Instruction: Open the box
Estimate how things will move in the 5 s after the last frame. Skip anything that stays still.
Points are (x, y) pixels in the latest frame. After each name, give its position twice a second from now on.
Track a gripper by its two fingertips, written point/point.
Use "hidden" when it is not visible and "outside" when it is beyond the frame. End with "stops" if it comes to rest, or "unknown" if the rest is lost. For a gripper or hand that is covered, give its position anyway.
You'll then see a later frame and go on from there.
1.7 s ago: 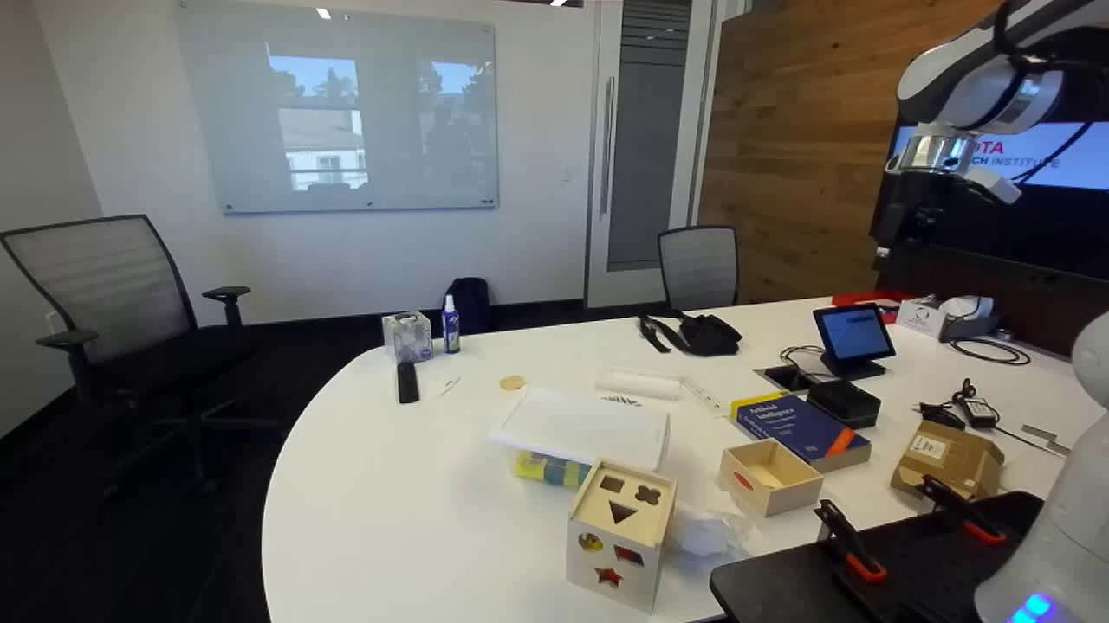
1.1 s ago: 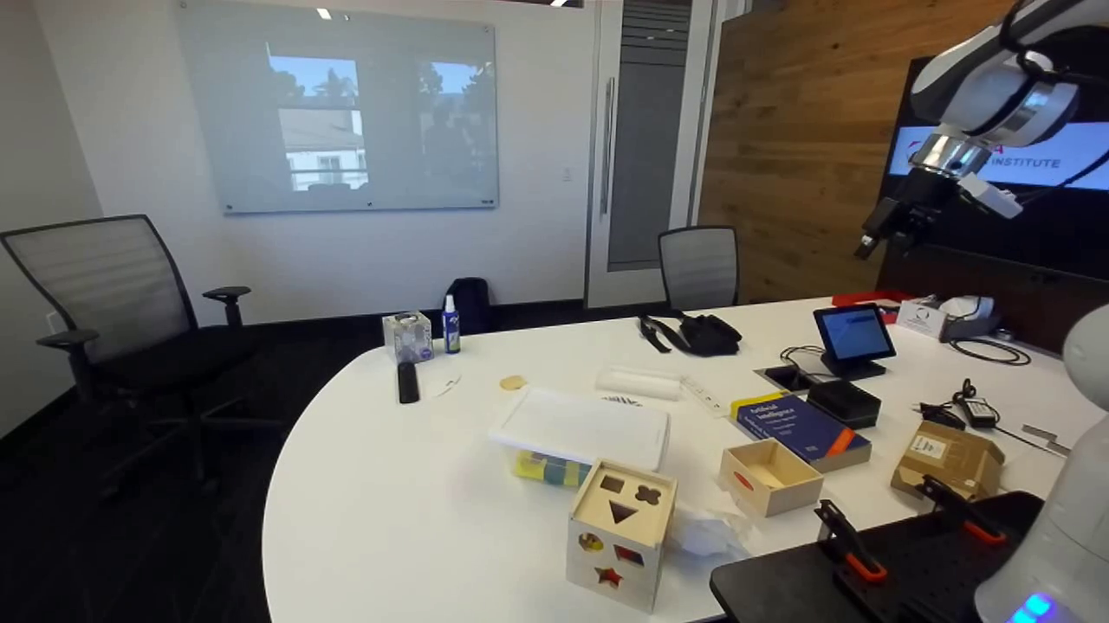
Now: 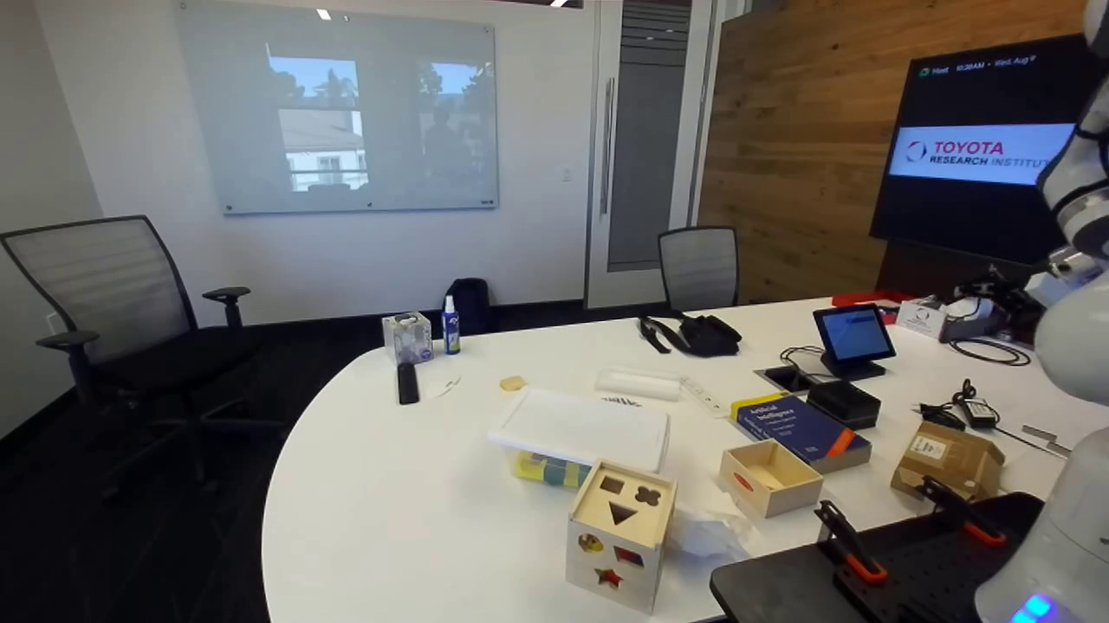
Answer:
brown cardboard box: (948, 464) (948, 464) (948, 464) (948, 464) (948, 464) (948, 464) (945, 463) (942, 462) (938, 459) (930, 452) (917, 443)
gripper: (984, 332)/(948, 305) (991, 390)/(955, 359) (1005, 425)/(970, 392) (1015, 457)/(979, 420) (1013, 484)/(978, 445) (998, 489)/(967, 449) (993, 493)/(965, 452) (979, 479)/(962, 451) (972, 460)/(968, 451) (963, 422)/(961, 420) (932, 405)/(924, 391)

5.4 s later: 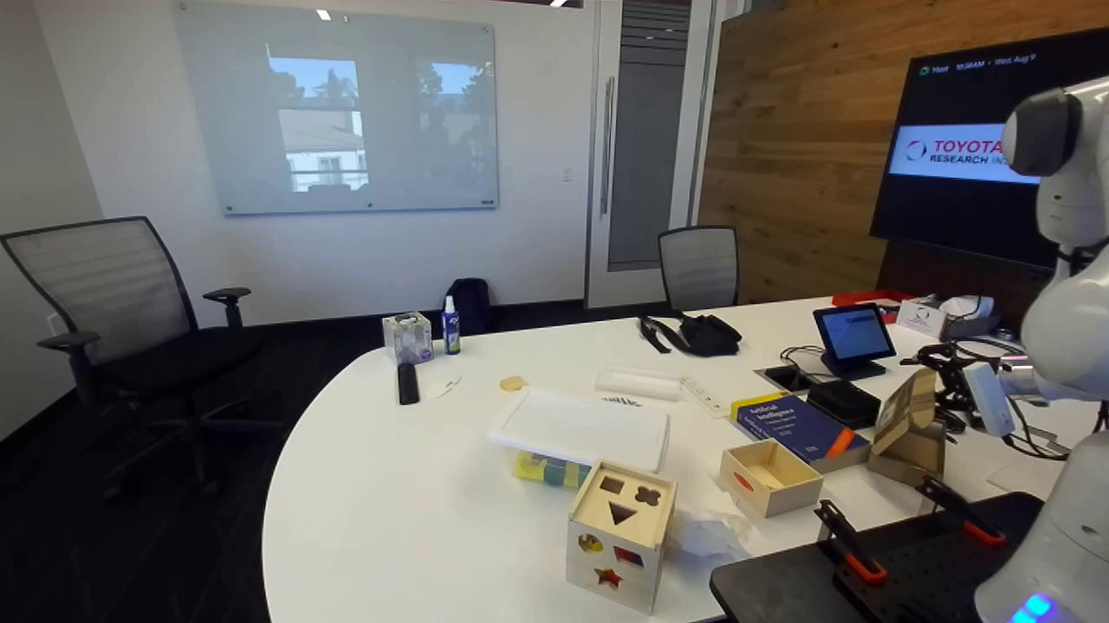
brown cardboard box: (908, 433) (902, 429) (896, 425) (900, 425) (908, 427) (906, 427) (900, 426) (906, 426) (927, 431) stops
gripper: (916, 395)/(904, 366) (884, 386)/(872, 351) (860, 391)/(847, 358) (873, 403)/(859, 370) (901, 406)/(887, 372) (882, 397)/(871, 363) (873, 396)/(863, 363) (888, 399)/(878, 366) (933, 419)/(918, 385) (938, 424)/(920, 389) (932, 429)/(913, 394)

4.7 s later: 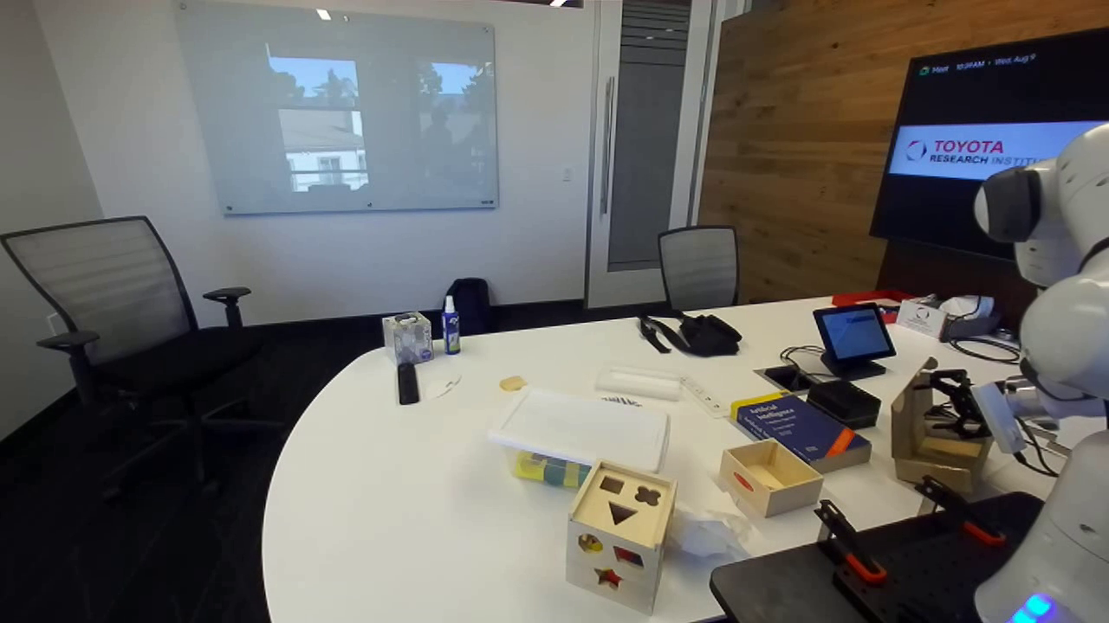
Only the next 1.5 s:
gripper: (936, 426)/(918, 391) (924, 429)/(903, 394) (917, 430)/(894, 396) (941, 422)/(916, 388)

